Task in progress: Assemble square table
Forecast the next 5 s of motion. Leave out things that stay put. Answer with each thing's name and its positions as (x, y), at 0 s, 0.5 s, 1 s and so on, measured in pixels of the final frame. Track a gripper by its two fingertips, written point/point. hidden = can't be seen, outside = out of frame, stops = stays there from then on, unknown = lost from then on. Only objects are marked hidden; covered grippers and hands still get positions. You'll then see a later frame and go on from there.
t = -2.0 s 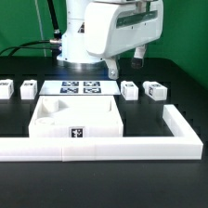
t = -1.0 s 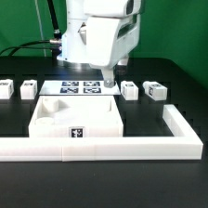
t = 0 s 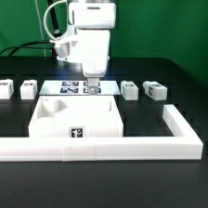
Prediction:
white square tabletop: (76, 117) (76, 117) (76, 117) (76, 117) (76, 117) (75, 116) (93, 117) (117, 121) (130, 124) stops
gripper: (92, 93)/(90, 85) (92, 95)/(89, 86) (90, 102)/(88, 92) (90, 109)/(89, 99) (89, 106)/(89, 102) (89, 104)/(89, 103) (104, 105)/(104, 104) (126, 109)/(125, 108) (138, 112)/(138, 111) (139, 116)/(136, 108) (139, 117)/(135, 105)

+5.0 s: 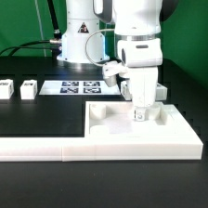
gripper: (139, 117)/(135, 105) (138, 89)/(142, 81) (135, 87)/(147, 80) (139, 85)/(161, 80) (142, 84)/(168, 80) (147, 85)/(171, 80) (147, 83)/(171, 78) (147, 82)/(170, 77) (144, 86)/(167, 82) (144, 89)/(167, 85) (152, 90)/(164, 88)

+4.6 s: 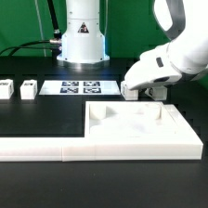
white table leg with tags: (155, 90) (156, 89) (157, 88) (158, 74) (157, 70) (159, 64) (161, 65) (162, 66) (164, 75) (168, 85) (171, 94)
gripper: (144, 90)/(167, 86) (153, 90)/(163, 89) (152, 89)/(162, 87) (149, 67)/(160, 64) (150, 70)/(160, 67) (152, 63)/(163, 60) (151, 68)/(162, 65) (152, 69)/(164, 67) (147, 73)/(160, 71) (161, 91)/(175, 88) (161, 94)/(175, 91)

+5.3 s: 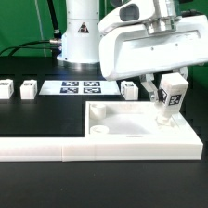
white table leg with tags: (172, 98) (173, 105) (171, 106) (170, 107) (169, 107) stops
gripper: (161, 100)/(175, 97) (162, 108)/(176, 105) (159, 110)/(174, 107) (159, 111)/(174, 109) (158, 112)/(172, 110) (157, 113)/(174, 110) (151, 99)/(184, 94) (152, 90)/(187, 85) (152, 102)/(186, 95) (157, 102)/(191, 92) (155, 104)/(188, 93)

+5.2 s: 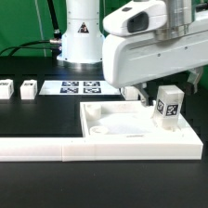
white square tabletop: (128, 123) (128, 123) (132, 122) stops
white table leg with tags: (168, 108) (168, 108) (168, 107) (167, 108) (166, 108) (170, 108) (173, 108) (173, 108) (173, 108) (173, 108) (171, 108)
gripper: (148, 105)/(184, 95) (155, 103)/(184, 96) (160, 102)/(176, 98) (158, 102)/(177, 100) (159, 101)/(176, 101) (168, 100)/(182, 103) (163, 99)/(191, 103) (157, 102)/(197, 101) (159, 104)/(195, 99) (164, 105)/(188, 99) (165, 105)/(180, 101)

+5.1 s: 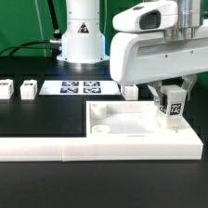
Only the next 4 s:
gripper: (164, 105)/(179, 102) (160, 105)/(178, 104) (163, 104)/(179, 106) (164, 103)/(185, 107) (156, 103)/(195, 105) (154, 105)/(194, 101) (156, 106)/(188, 98) (164, 104)/(178, 100) (162, 104)/(178, 101)

